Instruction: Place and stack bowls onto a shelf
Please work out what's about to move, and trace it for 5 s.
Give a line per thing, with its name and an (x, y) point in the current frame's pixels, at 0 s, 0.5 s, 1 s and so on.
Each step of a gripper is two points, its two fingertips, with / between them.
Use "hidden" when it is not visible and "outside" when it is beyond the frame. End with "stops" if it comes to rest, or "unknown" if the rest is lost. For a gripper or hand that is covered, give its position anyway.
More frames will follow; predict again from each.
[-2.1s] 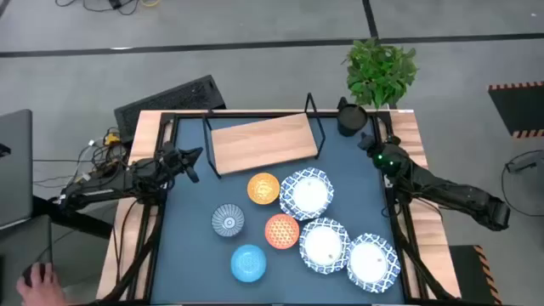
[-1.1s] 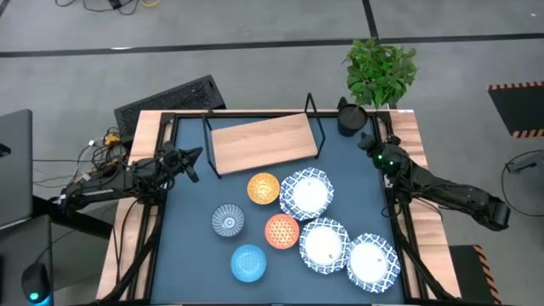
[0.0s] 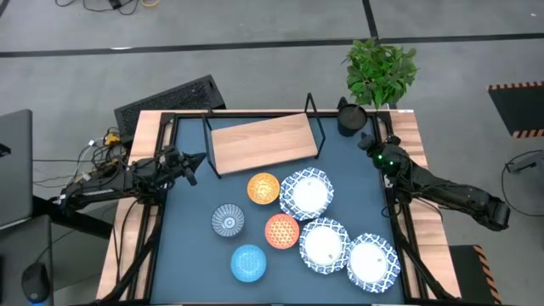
robot's left gripper: (207, 156)/(207, 156) (211, 174)/(211, 174) (207, 180)/(207, 180) (196, 164)/(195, 166) (213, 171)/(211, 176) (225, 188)/(224, 192) (231, 193)/(231, 194) (228, 183)/(228, 183) (228, 179)/(228, 180) (227, 185)/(227, 185) (206, 185)/(206, 185)
robot's right gripper: (363, 133)/(363, 133) (363, 133)/(363, 133) (363, 132)/(363, 133) (350, 131)/(351, 130) (343, 140)/(345, 136) (336, 150)/(338, 146) (328, 150)/(330, 148) (318, 143)/(321, 141) (306, 142)/(308, 139) (310, 149)/(312, 145) (329, 180)/(329, 176)

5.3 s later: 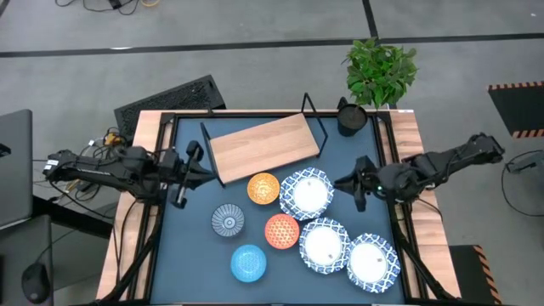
blue and white patterned bowl: (307, 194) (307, 194) (307, 194) (307, 194) (307, 194) (307, 193) (305, 185) (290, 159) (266, 141) (244, 135) (236, 139)
robot's left gripper: (217, 176)/(217, 176) (217, 146)/(218, 149) (219, 156)/(220, 160) (221, 166)/(221, 171) (222, 172)/(222, 177) (222, 170)/(222, 175) stops
robot's right gripper: (333, 185)/(334, 181) (342, 171)/(345, 167) (347, 175)/(355, 168) (329, 182)/(338, 175) (324, 189)/(333, 182) (327, 186)/(329, 184) (324, 178)/(324, 178) (313, 153)/(313, 153) (284, 133)/(284, 133) (265, 125)/(265, 125) (253, 137)/(254, 137)

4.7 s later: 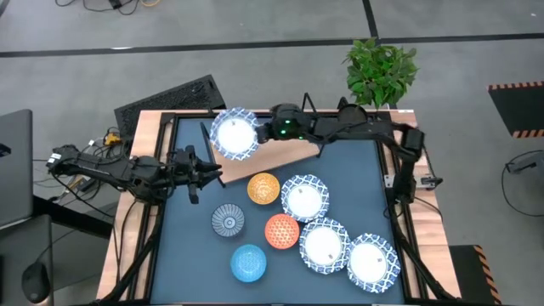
blue and white patterned bowl: (235, 134) (236, 141) (245, 144) (273, 137) (280, 136) stops
robot's right gripper: (255, 129)/(255, 129) (254, 136)/(254, 136) (265, 134)/(265, 134) (294, 128)/(294, 128) (295, 125)/(298, 123) (286, 124)/(293, 120) (268, 138)/(269, 137) (257, 141)/(257, 141) (256, 146)/(256, 146) (257, 146)/(257, 146) (264, 150)/(264, 149)

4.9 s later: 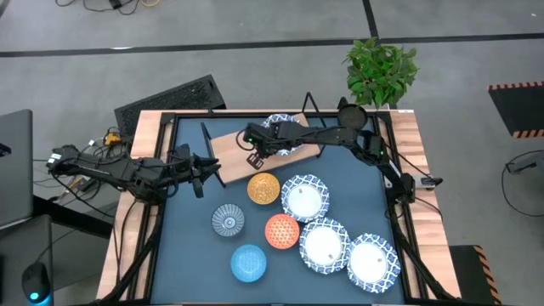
blue and white patterned bowl: (305, 198) (305, 198) (305, 198) (305, 198) (312, 196) (318, 194) (308, 197) (307, 197) (308, 195) (308, 191) (297, 164)
robot's right gripper: (262, 148)/(262, 148) (267, 151)/(267, 150) (296, 159)/(297, 157) (335, 179)/(344, 170) (323, 193)/(333, 187) (324, 194)/(330, 191) (326, 187)/(326, 187) (325, 188)/(332, 183) (325, 193)/(331, 190) (327, 189)/(327, 189) (321, 168)/(321, 167)

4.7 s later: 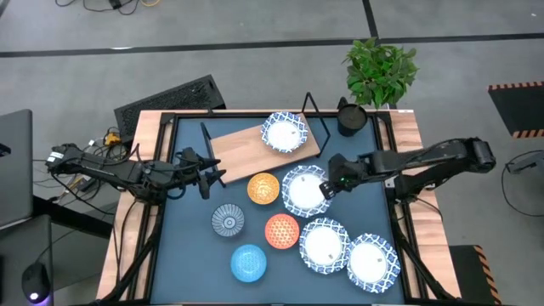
blue and white patterned bowl: (307, 190) (291, 147) (284, 128) stops
blue and white patterned bowl: (325, 246) (325, 246) (325, 246) (325, 246) (325, 246) (325, 246) (325, 246) (325, 246) (325, 245) (325, 242) (325, 230)
robot's right gripper: (326, 185)/(327, 185) (314, 144)/(314, 144) (298, 120)/(298, 120) (302, 119)/(303, 119) (300, 120)/(307, 116) (317, 147)/(323, 141) (327, 207)/(332, 199) (324, 226)/(327, 217) (322, 225)/(325, 216) (323, 221)/(325, 215) (324, 209)/(325, 208)

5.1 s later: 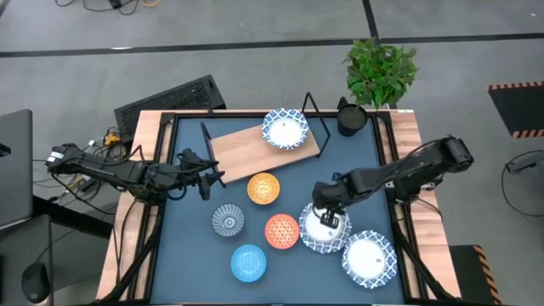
blue and white patterned bowl: (325, 227) (301, 175) (288, 133) (283, 119) (282, 123) stops
robot's right gripper: (325, 205)/(325, 204) (312, 153)/(313, 153) (300, 103)/(301, 103) (297, 109)/(297, 109) (296, 110)/(299, 109) (301, 111)/(308, 108) (337, 172)/(343, 165) (364, 221)/(368, 213) (361, 235)/(364, 226) (362, 236)/(364, 228) (358, 232)/(358, 231)

